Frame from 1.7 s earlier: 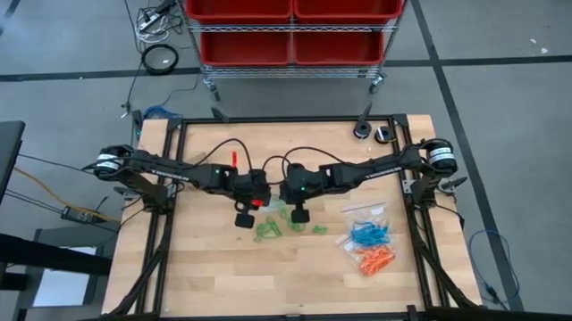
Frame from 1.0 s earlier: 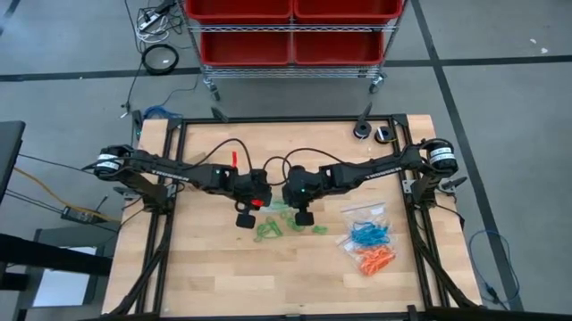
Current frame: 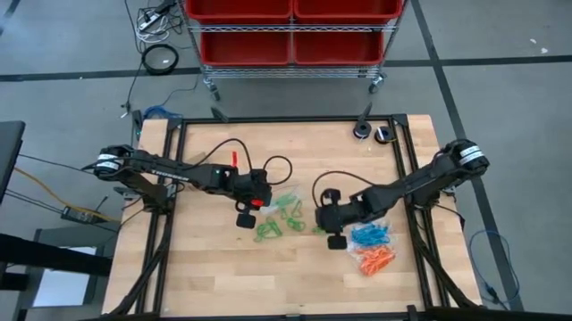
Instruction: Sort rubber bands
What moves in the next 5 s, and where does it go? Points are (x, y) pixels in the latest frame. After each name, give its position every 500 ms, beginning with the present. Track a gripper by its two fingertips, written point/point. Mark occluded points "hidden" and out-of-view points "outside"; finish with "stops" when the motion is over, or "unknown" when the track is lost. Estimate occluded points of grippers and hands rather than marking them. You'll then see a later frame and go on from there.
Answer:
green rubber band: (319, 230) (317, 230) (314, 231) (312, 231) (296, 211) (283, 196) (282, 199) (286, 209) (289, 211) stops
robot's right gripper: (318, 226)/(318, 220) (320, 233)/(320, 228) (318, 235)/(318, 230) (308, 233)/(308, 233) (296, 220)/(296, 220) (278, 190)/(278, 190) (277, 190)/(277, 190) (287, 205)/(287, 203) (294, 208)/(293, 202) (304, 228)/(303, 222) (297, 222)/(296, 217)

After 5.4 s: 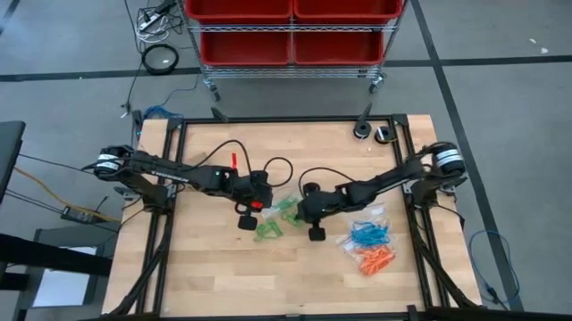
green rubber band: (289, 216) (289, 217) (290, 217) (290, 218) (292, 219) (292, 219) (292, 218) (293, 216) (294, 215) (295, 208) (288, 192)
green rubber band: (296, 221) (297, 220) (297, 221) (291, 237) stops
robot's right gripper: (295, 219)/(295, 219) (295, 216)/(295, 216) (298, 220)/(297, 219) (298, 222)/(298, 222) (307, 235)/(306, 233) (300, 231)/(298, 224) (297, 226)/(296, 221) (299, 221)/(298, 216) (299, 225)/(299, 225) (293, 218)/(293, 218) (281, 195)/(281, 195)

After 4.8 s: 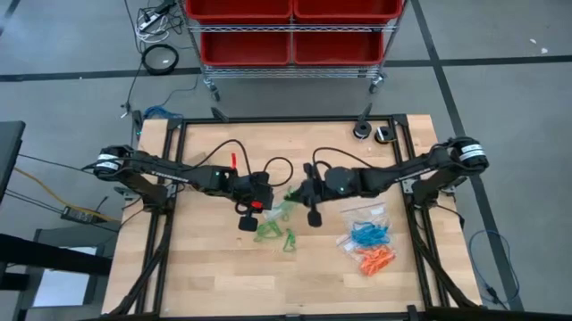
green rubber band: (290, 193) (286, 189) (286, 187) (283, 192) (284, 193) (284, 192) (283, 191) hidden hidden hidden (293, 208)
robot's left gripper: (271, 208)/(271, 209) (271, 208)/(271, 209) (273, 208)/(273, 208) (273, 206)/(273, 206) (273, 202)/(273, 203) (275, 207)/(275, 207) (274, 208)/(274, 209) (276, 192)/(276, 192) (287, 188)/(287, 189) (293, 185)/(293, 185) (293, 185)/(292, 186)
robot's right gripper: (285, 200)/(285, 200) (281, 193)/(281, 193) (280, 192)/(280, 192) (278, 197)/(278, 197) (281, 200)/(281, 200) (278, 197)/(278, 197) (281, 193)/(281, 193) (286, 199)/(286, 199) (283, 203)/(283, 203) (294, 217)/(292, 212) (297, 215)/(294, 207)

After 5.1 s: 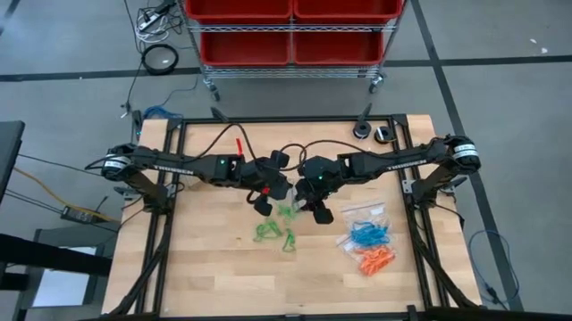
green rubber band: (293, 208) (289, 208) (283, 208) (279, 210) (278, 211) (277, 211) (278, 209) (280, 207) (278, 214) (280, 218) (283, 221)
green rubber band: (287, 218) (287, 218) (287, 218) (287, 218) (287, 219) (287, 219) (290, 226) (293, 233) stops
robot's left gripper: (292, 185)/(292, 186) (283, 184)/(283, 184) (275, 183)/(275, 183) (266, 182)/(266, 183) (267, 184)/(267, 185) (268, 187)/(268, 188) (270, 186)/(269, 187) (266, 183)/(266, 184) (269, 191)/(269, 192) (271, 194)/(271, 195) (274, 196)/(274, 197)
robot's right gripper: (297, 212)/(294, 204) (312, 203)/(310, 194) (308, 227)/(306, 219) (295, 232)/(294, 225) (292, 229)/(290, 222) (286, 224)/(286, 220) (289, 222)/(289, 222) (296, 226)/(296, 226) (288, 201)/(288, 201) stops

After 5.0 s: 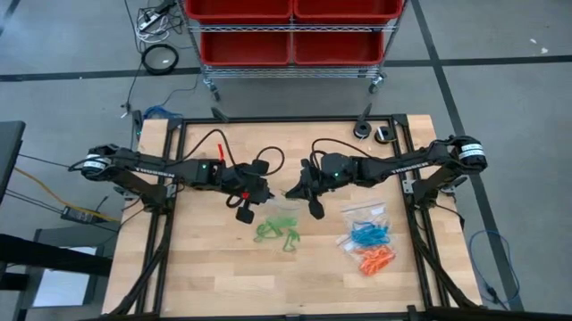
clear zip bag with green bands: (284, 210) (282, 206) (280, 202) (277, 201) (276, 201) (275, 202) (278, 203) stops
green rubber band: (283, 221) (279, 218) (277, 212) (273, 211) (271, 211) (271, 211) (275, 213) stops
green rubber band: (293, 235) (293, 235) (293, 235) (293, 235) (292, 234) (291, 233) (291, 220) (289, 209) (287, 200) (283, 204) (280, 211)
robot's right gripper: (286, 197)/(286, 197) (291, 205)/(290, 199) (311, 218)/(309, 211) (300, 235)/(298, 229) (294, 237)/(292, 233) (291, 234)/(290, 231) (292, 226)/(292, 226) (290, 203)/(290, 203) (286, 197)/(286, 197) (287, 204)/(286, 199) (303, 210)/(302, 202)

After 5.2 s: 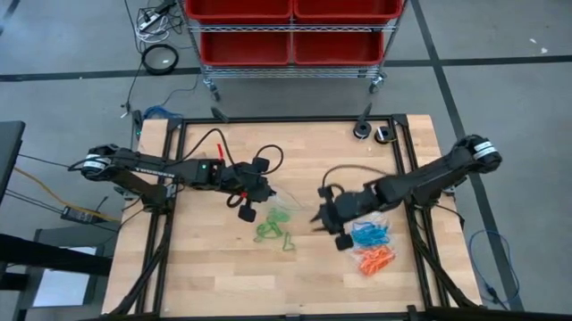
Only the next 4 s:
green rubber band: (288, 243) (288, 243) (285, 243) (283, 244) (281, 243) (280, 241) (281, 221) (282, 212) (283, 211)
robot's right gripper: (313, 230)/(310, 223) (299, 251)/(297, 245) (290, 249)/(289, 243) (286, 247)/(285, 240) (280, 244)/(280, 243) (279, 246)/(279, 246) (281, 219)/(281, 219) (282, 207)/(282, 207) (283, 210)/(283, 210)

